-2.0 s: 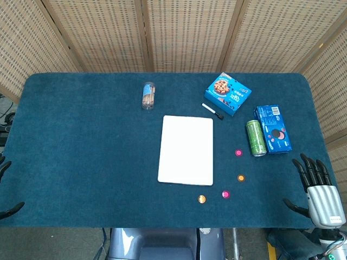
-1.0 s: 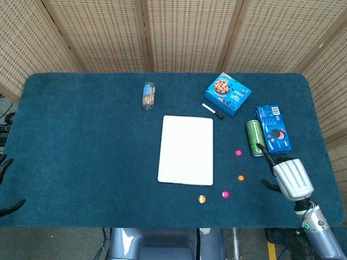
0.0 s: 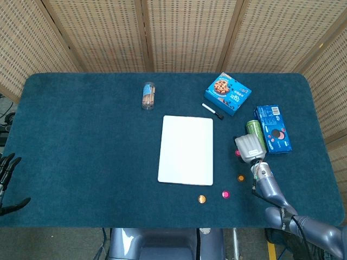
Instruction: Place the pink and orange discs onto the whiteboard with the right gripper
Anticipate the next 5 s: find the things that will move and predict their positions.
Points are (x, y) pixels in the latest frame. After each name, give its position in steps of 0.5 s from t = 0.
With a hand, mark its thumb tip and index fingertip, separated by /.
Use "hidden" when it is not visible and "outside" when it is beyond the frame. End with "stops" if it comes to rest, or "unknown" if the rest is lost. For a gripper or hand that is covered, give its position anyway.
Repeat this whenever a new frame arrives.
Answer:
pink disc: (239, 153) (239, 153) (239, 153) (238, 153) (238, 154) (226, 154) (198, 149) (184, 149) stops
left robot hand: (30, 198)/(21, 158) (31, 198)/(22, 158) (32, 198)/(22, 158) (32, 198)/(23, 158) (32, 198)/(22, 158) (31, 198)/(23, 158) (31, 197)/(25, 157) (32, 196)/(26, 157) (33, 197)/(28, 157) (37, 198)/(34, 158) (40, 197)/(38, 158)
right robot hand: (239, 158)/(234, 140) (239, 157)/(235, 143) (239, 157)/(236, 146) (238, 157)/(236, 149) (238, 157)/(235, 150) (228, 157)/(225, 149) (199, 154)/(195, 145) (185, 155)/(180, 136) (198, 161)/(190, 138) (224, 178)/(218, 159) (238, 185)/(234, 170)

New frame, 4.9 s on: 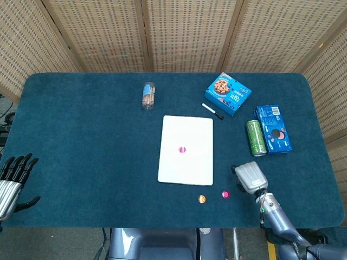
orange disc: hidden hidden (241, 178) (241, 178) (238, 175) (220, 161) (202, 148) stops
right robot hand: (238, 185)/(233, 170) (239, 183)/(235, 170) (239, 182)/(236, 171) (240, 182)/(238, 173) (238, 179)/(235, 170) (222, 166)/(218, 154) (211, 160)/(207, 141) (226, 182)/(221, 165) (230, 197)/(226, 185) (229, 199)/(225, 188) (227, 199)/(224, 189)

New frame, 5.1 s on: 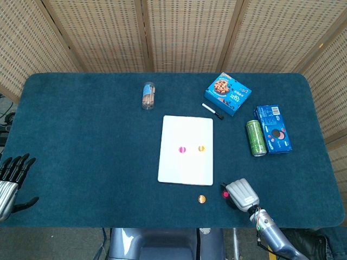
pink disc: (226, 194) (226, 194) (222, 191) (208, 179) (188, 167) (178, 164) stops
right robot hand: (227, 199)/(223, 189) (227, 199)/(224, 190) (223, 195)/(220, 186) (209, 184)/(206, 174) (190, 172)/(186, 162) (179, 170)/(173, 153) (191, 183)/(181, 164) (197, 197)/(189, 185) (197, 203)/(191, 192) (200, 204)/(195, 193) (202, 203)/(197, 194)

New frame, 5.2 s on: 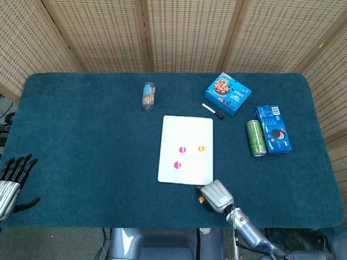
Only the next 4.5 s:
orange disc: (202, 199) (202, 199) (199, 192) (196, 173) (195, 164) stops
left robot hand: (40, 198)/(38, 159) (40, 198)/(38, 159) (40, 198)/(37, 159) (39, 197)/(36, 158) (39, 197)/(35, 157) (38, 196)/(34, 157) (37, 196)/(33, 157) (37, 196)/(33, 157) stops
right robot hand: (203, 203)/(198, 194) (203, 203)/(199, 195) (201, 197)/(197, 188) (197, 178)/(195, 169) (196, 169)/(194, 159) (197, 168)/(194, 159) (197, 169)/(195, 160) (197, 169)/(195, 158) (198, 167)/(194, 152) (200, 165)/(195, 149)

